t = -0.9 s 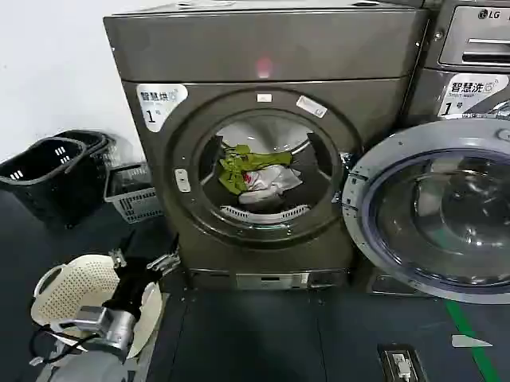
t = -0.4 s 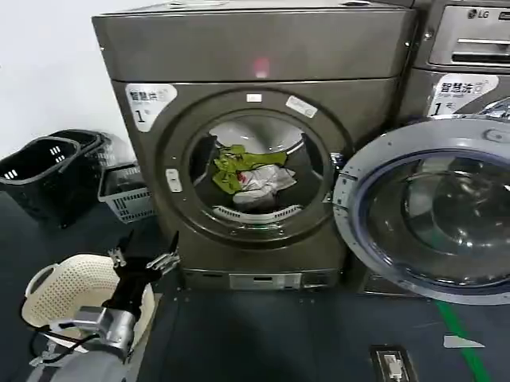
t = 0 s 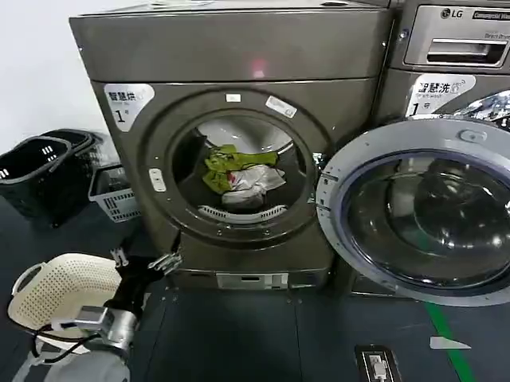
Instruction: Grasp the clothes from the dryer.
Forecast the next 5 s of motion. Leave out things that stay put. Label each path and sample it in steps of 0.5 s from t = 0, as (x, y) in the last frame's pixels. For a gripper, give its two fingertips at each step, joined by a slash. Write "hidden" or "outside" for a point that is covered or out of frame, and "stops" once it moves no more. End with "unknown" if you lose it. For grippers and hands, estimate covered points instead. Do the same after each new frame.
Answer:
white garment: (250, 184) (237, 185) (239, 186) (238, 190) (238, 197) (234, 207) (230, 217) (226, 228) (221, 238) (218, 247) (218, 247)
robot's left gripper: (140, 235)/(175, 236) (143, 232)/(177, 235) (154, 229)/(188, 232) (159, 227)/(193, 231) (163, 228)/(197, 233) (160, 227)/(193, 231) (158, 226)/(191, 229) (158, 227)/(192, 230) (159, 226)/(192, 230) (164, 222)/(196, 225) (187, 199)/(215, 202)

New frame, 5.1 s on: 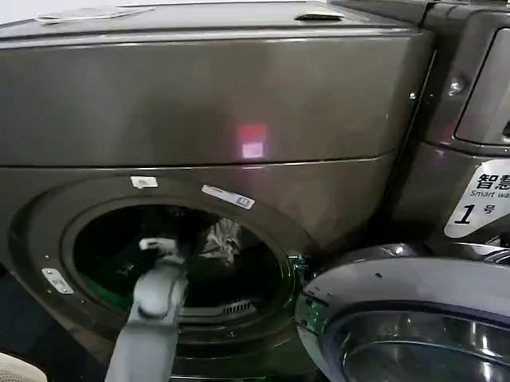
white garment: (218, 247) (218, 247) (218, 247) (218, 249) (218, 250) (220, 248) (222, 245) (223, 231) (204, 215) (196, 215) (194, 218)
robot's left gripper: (191, 196)/(218, 200) (233, 188)/(252, 202) (249, 210)/(253, 231) (236, 239)/(234, 259) (228, 262)/(227, 268) (225, 266)/(225, 266) (234, 258)/(234, 258) (253, 230)/(253, 230) (245, 189)/(245, 189) (209, 186)/(209, 186) (200, 194)/(200, 194)

